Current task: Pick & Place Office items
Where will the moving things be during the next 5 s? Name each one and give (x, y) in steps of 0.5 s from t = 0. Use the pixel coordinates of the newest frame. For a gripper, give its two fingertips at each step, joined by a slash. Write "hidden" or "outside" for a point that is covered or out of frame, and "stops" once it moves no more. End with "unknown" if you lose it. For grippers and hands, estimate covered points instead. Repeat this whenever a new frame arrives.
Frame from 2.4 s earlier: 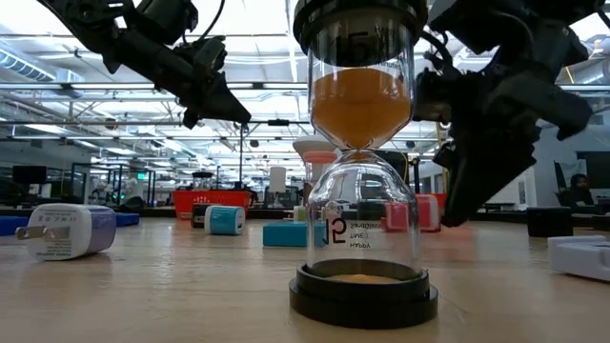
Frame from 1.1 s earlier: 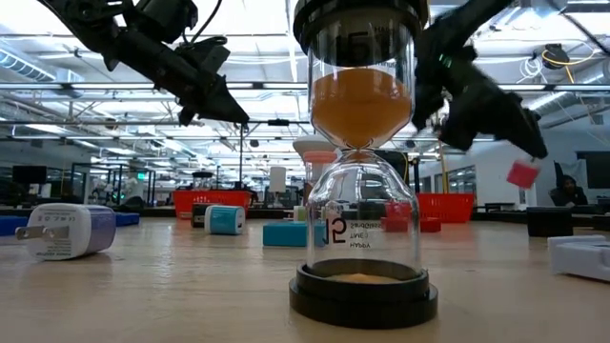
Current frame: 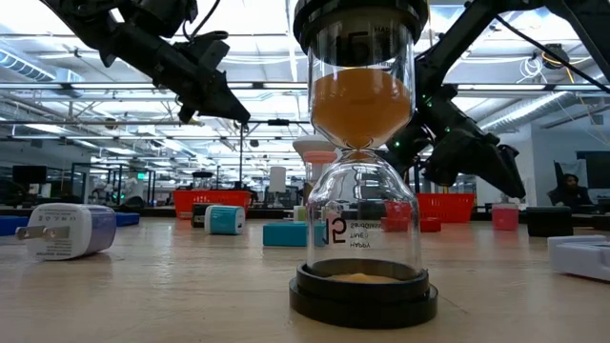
pink USB charger: (505, 216) (505, 216) (505, 216) (505, 216) (505, 216) (482, 206) (459, 195) (441, 188) (443, 195) hidden hidden
robot's right gripper: (527, 188)/(532, 188) (527, 178)/(535, 178) (495, 157)/(511, 159) (503, 188)/(520, 187) (509, 208)/(523, 208) (503, 212)/(512, 213) (436, 150)/(448, 153) (443, 189)/(454, 188) (439, 193)/(451, 193) (439, 200)/(450, 200) (437, 200)/(449, 199)

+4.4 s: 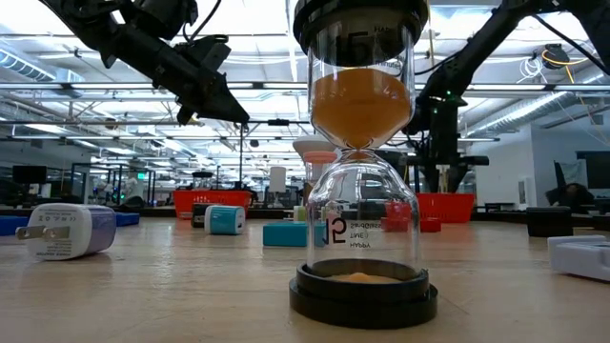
robot's left gripper: (249, 120)/(250, 118) (249, 120)/(250, 118) (249, 120)/(250, 118) (249, 120)/(250, 118) (249, 120)/(250, 118) (249, 120)/(250, 119) (253, 107)/(255, 105) (241, 104)/(242, 102) (218, 99)/(220, 96) (178, 118)/(180, 116) (185, 109)/(186, 108)
robot's right gripper: (438, 200)/(450, 200) (438, 200)/(450, 199) (439, 205)/(451, 204) (438, 206)/(453, 205) (436, 203)/(453, 202) (418, 152)/(427, 153) (383, 127)/(385, 127) (388, 104)/(389, 104) (395, 97)/(395, 97) (391, 85)/(391, 85) (390, 84)/(390, 84)

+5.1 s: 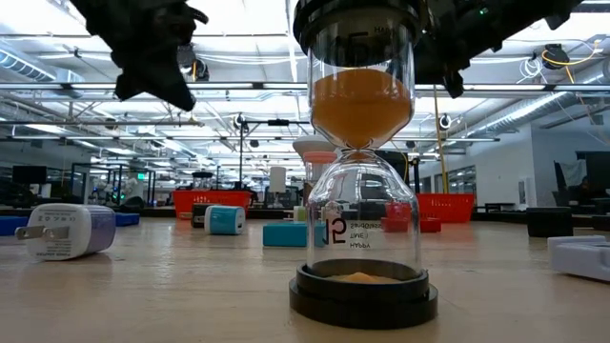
dark blue flat case: (120, 219) (120, 219) (120, 219) (120, 219) (120, 219) (121, 219) (123, 219) (125, 219) (124, 218) (145, 182) (213, 138)
robot's left gripper: (195, 108)/(197, 106) (203, 152)/(207, 149) (133, 173)/(161, 167) (86, 202)/(125, 202) (100, 218)/(131, 216) (108, 217)/(125, 215) (116, 198)/(123, 196) (105, 209)/(137, 205) (106, 229)/(132, 228) (121, 189)/(135, 186) (229, 137)/(231, 129)

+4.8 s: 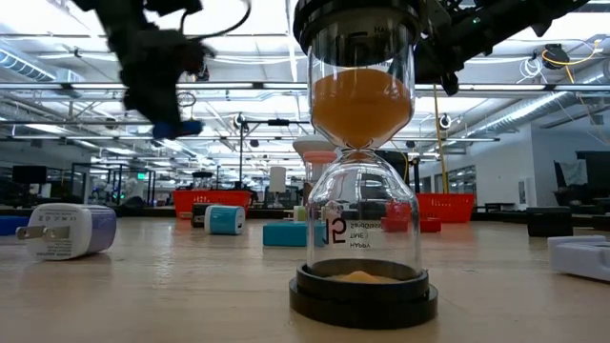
dark blue flat case: (177, 130) (268, 152) (358, 174) (393, 205) (392, 234) (392, 234) (392, 234) (392, 234) (392, 234) (400, 215) (425, 138)
robot's left gripper: (183, 138)/(187, 131) (299, 152)/(300, 147) (376, 192)/(371, 197) (396, 196)/(392, 205) (310, 89)/(311, 85) (240, 71)/(240, 69) (212, 60)/(212, 60) (209, 77)/(209, 76) (211, 80)/(210, 78) (213, 82)/(212, 81) (218, 91)/(217, 89)
robot's right gripper: (390, 82)/(390, 82) (390, 82)/(390, 82) (390, 83)/(390, 83) (390, 81)/(390, 81) (391, 82)/(391, 82) (399, 87)/(399, 87) (390, 102)/(391, 103) (388, 155)/(410, 169) (391, 222)/(415, 225) (405, 229)/(420, 229) (444, 100)/(456, 111)

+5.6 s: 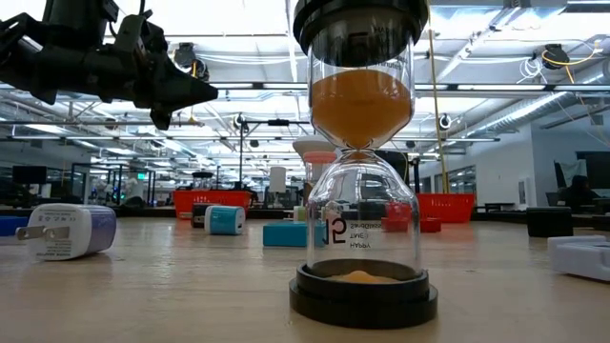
robot's left gripper: (218, 91)/(218, 90) (219, 94)/(219, 93) (219, 94)/(219, 93) (219, 94)/(219, 93) (219, 94)/(219, 92) (219, 94)/(219, 93) (218, 117)/(219, 115) (211, 124)/(212, 123) (197, 167)/(208, 159) (193, 206)/(203, 212) (198, 219)/(204, 222)
robot's right gripper: outside outside outside outside outside (542, 63)/(541, 64) (444, 123)/(445, 125) (364, 133)/(366, 135) (365, 139)/(367, 140) stops

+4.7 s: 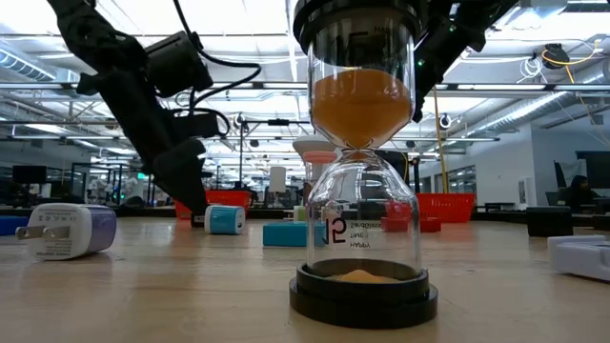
black USB charger: (205, 215) (211, 207) (195, 162) (192, 189) (186, 205) (176, 201) (170, 205) (169, 209) (176, 211) (185, 212) (185, 212)
robot's left gripper: (199, 213)/(208, 216) (202, 206)/(205, 207) (184, 166)/(185, 164) (178, 193)/(180, 194) (171, 198)/(173, 200) (158, 191)/(159, 193) (146, 195)/(146, 197) (150, 198)/(151, 199) (152, 197)/(152, 199) (189, 160)/(190, 156) (193, 176)/(190, 174)
robot's right gripper: (366, 140)/(367, 140) (366, 136)/(367, 137) (372, 111)/(373, 112) (372, 110)/(373, 111) (372, 110)/(373, 111) (371, 109)/(372, 110) (371, 109)/(372, 110) (369, 107)/(370, 108) (369, 107)/(370, 108) (368, 106)/(369, 107) (364, 102)/(365, 103)

